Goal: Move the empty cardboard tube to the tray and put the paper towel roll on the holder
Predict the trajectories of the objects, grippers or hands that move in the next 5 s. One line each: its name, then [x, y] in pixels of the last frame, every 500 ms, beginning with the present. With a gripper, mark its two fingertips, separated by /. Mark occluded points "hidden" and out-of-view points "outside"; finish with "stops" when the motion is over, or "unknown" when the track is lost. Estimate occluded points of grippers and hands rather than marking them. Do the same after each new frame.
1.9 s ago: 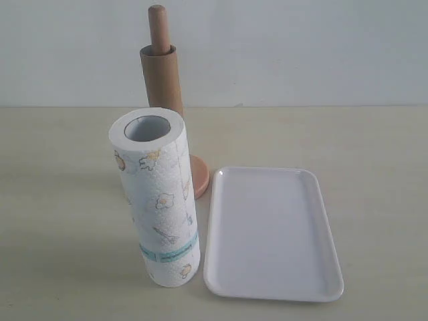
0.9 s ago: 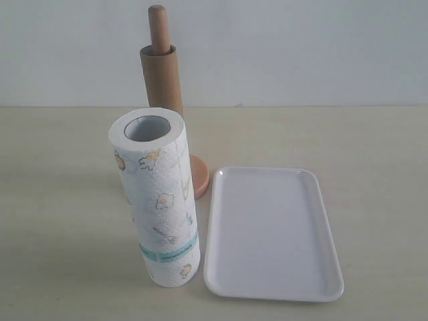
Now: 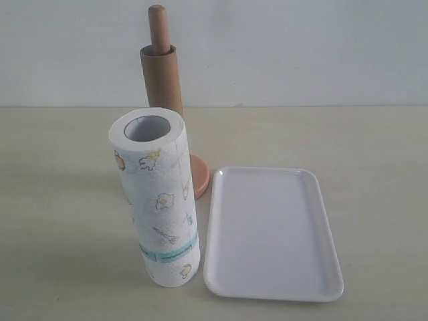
brown cardboard tube: [166, 111] [166, 111] [166, 111] [166, 111] [166, 111] [166, 111] [166, 111] [167, 109] [166, 95] [161, 63] [163, 13]
robot's right gripper: outside outside [263, 36]/[263, 36] [170, 116]/[199, 75] [149, 69]/[191, 42] [134, 68]/[174, 48] [122, 66]/[164, 48] [120, 70]/[163, 52] [133, 64]/[157, 55] [122, 23]/[148, 13] outside

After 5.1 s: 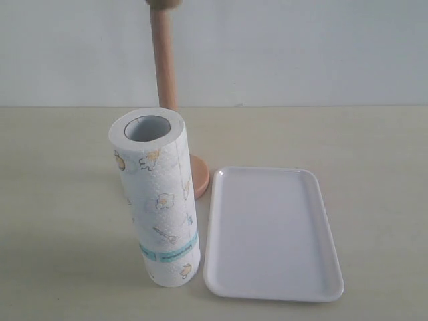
brown cardboard tube: [163, 3] hidden hidden [399, 17] [401, 105] hidden hidden hidden [280, 195] [274, 186] [273, 196]
robot's right gripper: outside outside outside outside outside/[426, 11] outside outside [390, 100]/outside [277, 107]/[310, 118] [247, 96]/[278, 106] [247, 122]/[276, 131]

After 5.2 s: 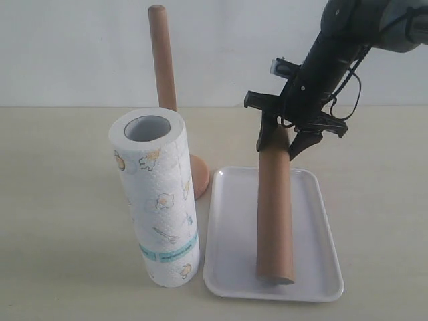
brown cardboard tube: [275, 207] [282, 217] [277, 217] [264, 216] [250, 214] [248, 214] [251, 215] [257, 215] [250, 214] [240, 213] [240, 214]
robot's right gripper: [247, 133]/[276, 142] [252, 146]/[281, 153] [251, 149]/[281, 156] [266, 123]/[266, 123] [336, 55]/[336, 55] [421, 89]/[421, 89] outside outside outside outside outside

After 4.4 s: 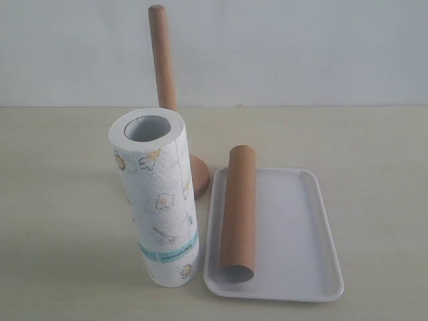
brown cardboard tube: [239, 213] [240, 214] [241, 214] [242, 214] [245, 214] [248, 215] [242, 214] stops
robot's left gripper: outside outside outside outside outside outside [29, 192]/[32, 195] [32, 185]/[60, 214] [49, 166]/[94, 234] [86, 168]/[129, 216] [118, 162]/[153, 209]

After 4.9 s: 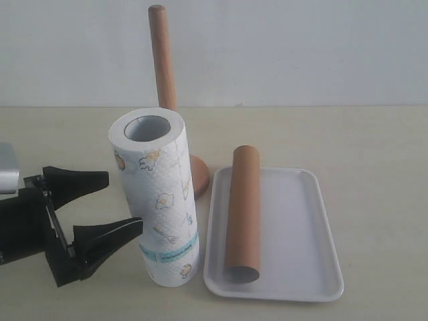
printed white paper towel roll: [159, 197] [163, 195] [167, 194] [171, 192] [147, 169] [88, 77] [66, 13] [102, 12] [137, 10] [156, 21] [165, 40]
robot's left gripper: [113, 165]/[149, 212] [159, 153]/[189, 204] [187, 151]/[216, 196] [197, 157]/[217, 189] [189, 152]/[203, 187] outside/[136, 29] outside outside outside outside outside

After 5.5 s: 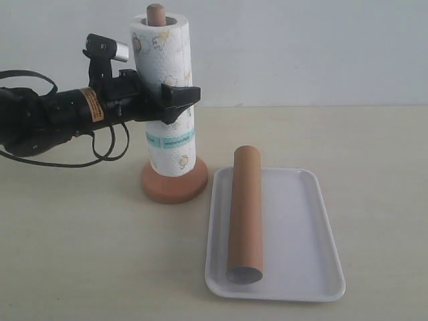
printed white paper towel roll: [166, 94] [167, 105] [166, 114] [163, 116] [159, 118] [156, 120] stops
wooden paper towel holder: [169, 123] [169, 124] [164, 127] [163, 128] [160, 129] stops
robot's left gripper: [176, 61]/[206, 72] [175, 72]/[206, 84] [172, 87]/[211, 98] [155, 72]/[191, 89] [143, 89]/[161, 108] [81, 110]/[95, 118] [76, 131]/[77, 131] [76, 131]/[77, 131] [7, 11]/[8, 12] outside outside

